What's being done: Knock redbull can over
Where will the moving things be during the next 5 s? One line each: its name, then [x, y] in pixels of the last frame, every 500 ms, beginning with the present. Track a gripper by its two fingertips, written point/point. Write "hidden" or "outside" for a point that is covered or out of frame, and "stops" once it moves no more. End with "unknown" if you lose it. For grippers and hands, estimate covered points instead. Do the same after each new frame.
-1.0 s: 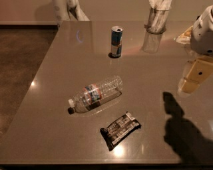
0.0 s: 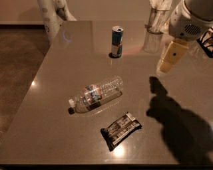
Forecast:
blue and silver Red Bull can: [117, 42] [117, 42] [117, 42] [117, 42] [117, 42] [116, 42] [115, 42] [116, 42] [118, 41] [118, 44] [115, 47]
robot gripper with yellow fingers: [160, 74]/[161, 30] [143, 60]/[152, 26] [130, 53]/[142, 25] [119, 48]/[134, 24] [111, 47]/[127, 24] [109, 44]/[121, 29] [108, 41]/[114, 34] [109, 41]/[114, 34] [110, 40]/[114, 33] [110, 44]/[113, 35] [108, 49]/[110, 39]

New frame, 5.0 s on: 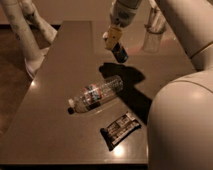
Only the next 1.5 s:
blue and silver Red Bull can: [115, 47] [115, 52] [114, 57] [113, 60]
robot gripper with yellow fingers: [108, 49]/[110, 39] [107, 55]/[109, 44] [106, 61]/[107, 50] [105, 65]/[106, 53]

